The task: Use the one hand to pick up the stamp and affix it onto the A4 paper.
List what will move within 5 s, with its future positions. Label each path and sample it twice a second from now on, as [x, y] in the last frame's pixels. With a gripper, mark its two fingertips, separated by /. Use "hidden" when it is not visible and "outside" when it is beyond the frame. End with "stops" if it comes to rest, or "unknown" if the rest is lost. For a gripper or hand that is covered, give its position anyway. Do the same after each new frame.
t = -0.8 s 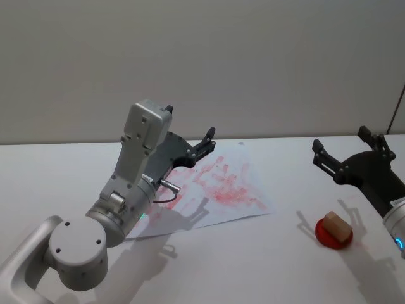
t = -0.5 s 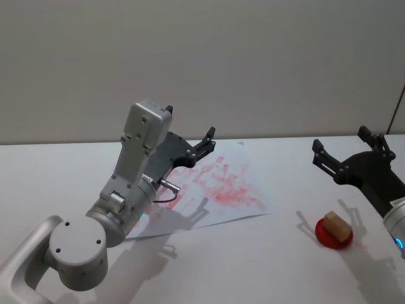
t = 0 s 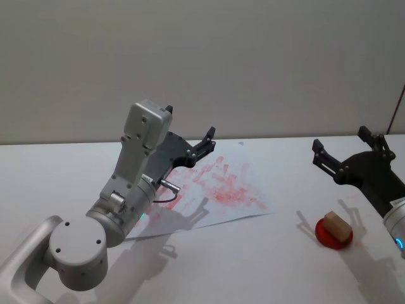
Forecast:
wooden block stamp: [337, 227] [337, 227] [337, 227] [337, 227] [337, 227] [337, 227] [337, 227] [335, 224] [331, 220] [312, 195] [276, 171]
right gripper: [316, 141]/[363, 128] [316, 141]/[363, 128] [322, 157]/[369, 145] [328, 173]/[375, 161] [333, 202]/[379, 191] [323, 218]/[367, 206] [318, 226]/[354, 214] [319, 224]/[345, 215] [322, 218]/[339, 212] [305, 194]/[318, 188] [270, 171]/[282, 164]

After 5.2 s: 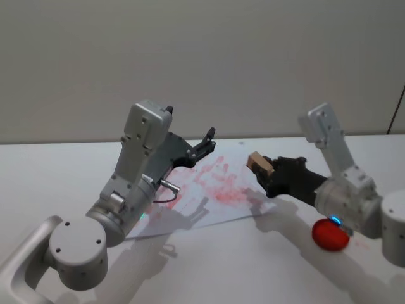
wooden block stamp: [260, 165] [237, 181] [226, 183] [227, 174] [248, 150] [288, 174] [314, 194] [322, 209] [329, 223] [332, 226] [332, 225]
white paper with red marks: [189, 187] [189, 187] [184, 186] stops
right gripper: [254, 165]/[265, 158] [232, 179]/[242, 172] [221, 182]/[231, 175] [222, 172]/[232, 165] [241, 150]/[252, 142] [281, 174]/[293, 167] [307, 194]/[321, 188] [313, 207]/[330, 201] [319, 221]/[338, 214] [314, 228]/[347, 216] [312, 229]/[350, 215]

